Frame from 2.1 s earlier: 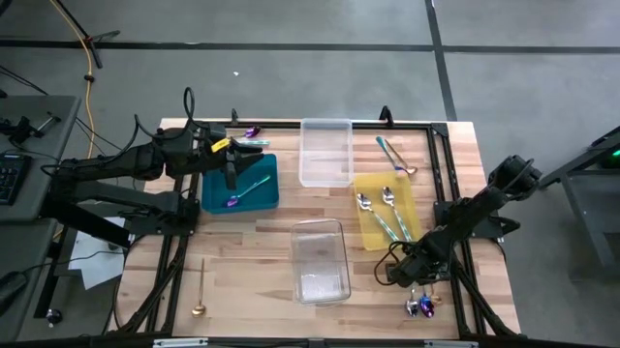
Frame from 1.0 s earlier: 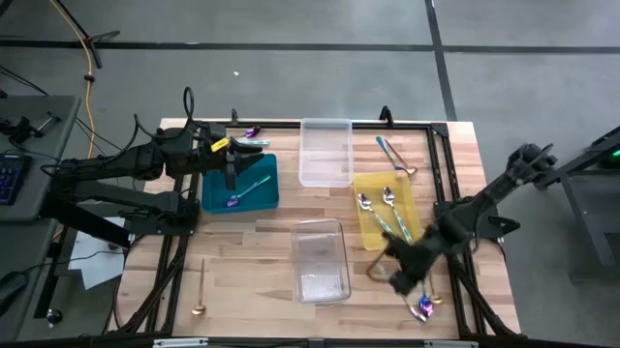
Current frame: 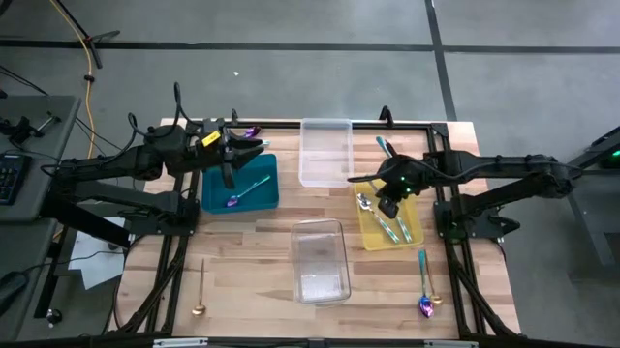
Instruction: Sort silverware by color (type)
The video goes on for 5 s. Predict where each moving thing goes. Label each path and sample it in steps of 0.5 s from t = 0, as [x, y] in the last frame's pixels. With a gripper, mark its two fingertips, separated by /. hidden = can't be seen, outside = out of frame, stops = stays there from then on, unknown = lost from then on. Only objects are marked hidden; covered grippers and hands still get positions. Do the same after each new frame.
silver spoon with teal patterned handle: [385, 195] [386, 197] [384, 207] [383, 212] stops
robot's left gripper: [262, 142]/[264, 148] [263, 142]/[265, 148] [263, 142]/[265, 148] [264, 143]/[265, 149] [265, 162]/[266, 168] [271, 156]/[272, 162] stops
robot's right gripper: [378, 195]/[378, 194] [385, 198]/[385, 198] [382, 211]/[382, 210] [382, 213]/[386, 208] [350, 193]/[357, 182] [338, 175]/[340, 161] [348, 206]/[349, 197] [420, 290]/[435, 284] [414, 295]/[426, 292] [419, 285]/[430, 283] [422, 282]/[428, 281]

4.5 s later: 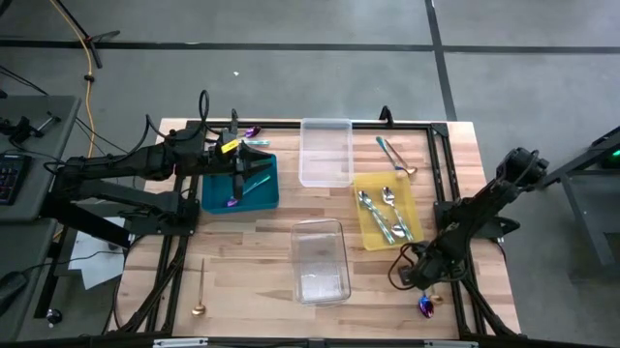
iridescent purple and teal spoon: [424, 284] [422, 286] [420, 288] [412, 303] [366, 233] [335, 177] [328, 162] stops
robot's left gripper: [271, 156]/[272, 162] [271, 156]/[272, 163] [269, 155]/[270, 161] [268, 155]/[269, 161] [268, 152]/[269, 159] [279, 147]/[280, 153] [290, 154]/[291, 159] [266, 138]/[267, 144] stops
robot's right gripper: [419, 285]/[430, 283] [422, 282]/[428, 281] [422, 284]/[423, 284] [408, 298]/[409, 298] [358, 236]/[358, 236] [329, 166]/[329, 166] [327, 166]/[327, 166] [316, 147]/[316, 147] [325, 154]/[325, 154] [323, 154]/[326, 153] [341, 137]/[350, 130]

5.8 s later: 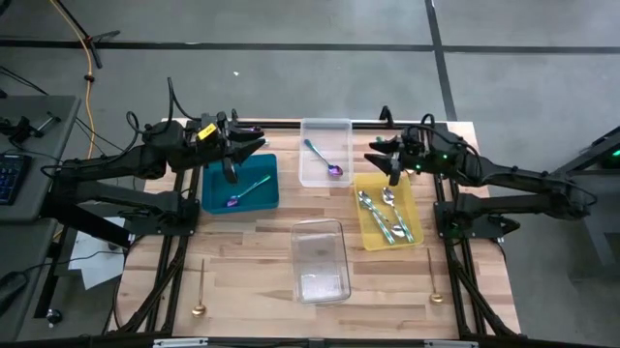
silver spoon with teal patterned handle: [382, 216] [382, 216] [382, 216] [382, 216] [382, 216] [374, 226] stops
silver spoon with teal patterned handle: [397, 214] [397, 214] [397, 214] [397, 214] [397, 214] [386, 223] stops
iridescent purple and teal spoon: [391, 158] [391, 158] [391, 158] [391, 158] [388, 159] [385, 161] [374, 157] [364, 153] [356, 150] [352, 149] [338, 150]
yellow plastic tray: [387, 210] [387, 210] [387, 210] [387, 210] [387, 210] [378, 226] stops
robot's right gripper: [364, 154]/[368, 145] [368, 143]/[375, 139] [388, 152]/[401, 149] [383, 160]/[395, 157] [384, 162]/[390, 161] [386, 162]/[386, 162] [388, 140]/[388, 140] [364, 139]/[364, 139] [354, 147]/[354, 147] [353, 147]/[353, 147] [336, 147]/[336, 147]

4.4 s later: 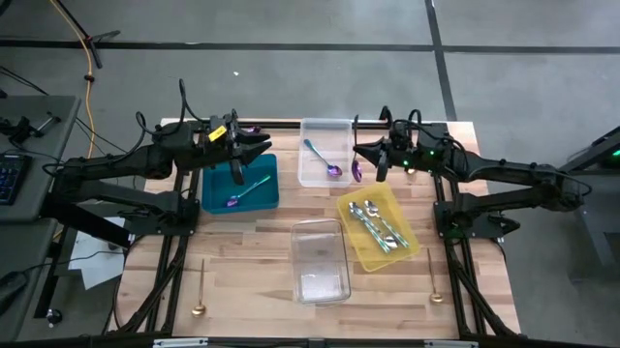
iridescent purple and teal spoon: [356, 149] [339, 150] [333, 153] [328, 153] [328, 156] stops
robot's left gripper: [270, 136]/[272, 142] [270, 135]/[271, 141] [270, 135]/[271, 141] [270, 135]/[271, 141] [270, 135]/[271, 141] [270, 135]/[271, 141] [270, 138]/[272, 144] [272, 144]/[273, 150] [272, 144]/[273, 150] [268, 177]/[269, 186] [213, 248]/[223, 253]
robot's right gripper: [354, 147]/[354, 147] [337, 147]/[337, 147] [331, 150]/[332, 150] [327, 151]/[327, 151] [325, 153]/[327, 153] [323, 154]/[328, 152] [344, 149]/[351, 142] [361, 158]/[362, 148] [362, 164]/[361, 153] [360, 167]/[361, 156] [359, 170]/[360, 159]

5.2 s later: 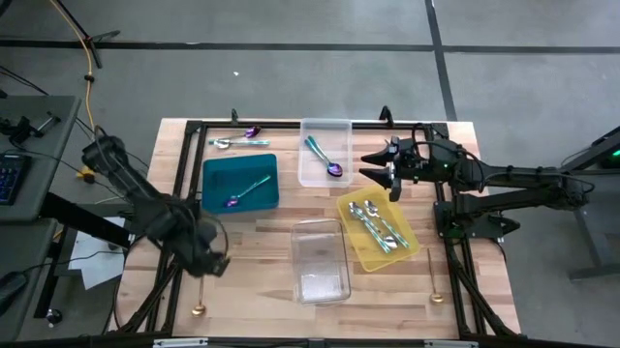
slender gold spoon: [201, 289] [201, 289] [210, 292] [211, 294] [218, 285] [237, 257] [266, 196] [288, 159] [295, 168] [308, 220] [316, 260]
robot's left gripper: [200, 267]/[211, 271] [191, 284]/[204, 287] [193, 283]/[206, 286] [202, 285]/[211, 287] [214, 285]/[214, 285] [238, 254]/[238, 254] [268, 183]/[268, 183] [291, 149]/[291, 149] [294, 156]/[294, 156] [313, 233]/[313, 233] [320, 257]/[320, 257]
robot's right gripper: [359, 170]/[360, 159] [359, 170]/[360, 159] [359, 170]/[360, 159] [359, 170]/[360, 160] [359, 171]/[360, 161] [359, 172]/[360, 162] [350, 174]/[352, 167] [344, 174]/[345, 167] [344, 172]/[346, 164] [347, 155]/[350, 149] [348, 155]/[352, 148]

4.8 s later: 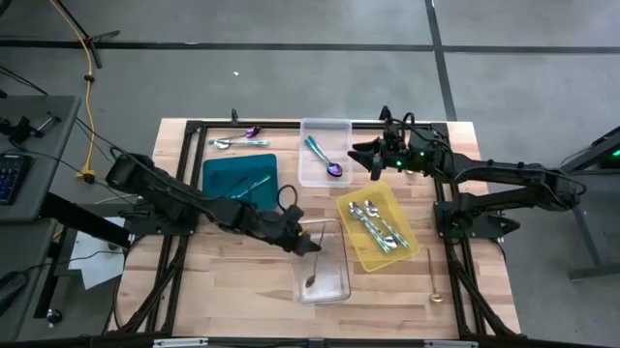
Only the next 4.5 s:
robot's left gripper: [319, 249]/[319, 249] [318, 258]/[318, 258] [316, 258]/[319, 259] [306, 187]/[309, 190] [281, 151]/[283, 157] [282, 161]/[282, 163] stops
robot's right gripper: [348, 152]/[351, 146] [349, 156]/[352, 149] [349, 156]/[352, 149] [348, 155]/[351, 150] [348, 158]/[348, 151] [347, 173]/[345, 164] [346, 156]/[347, 150] [387, 137]/[398, 134] [393, 155]/[403, 153] [394, 159]/[403, 156]

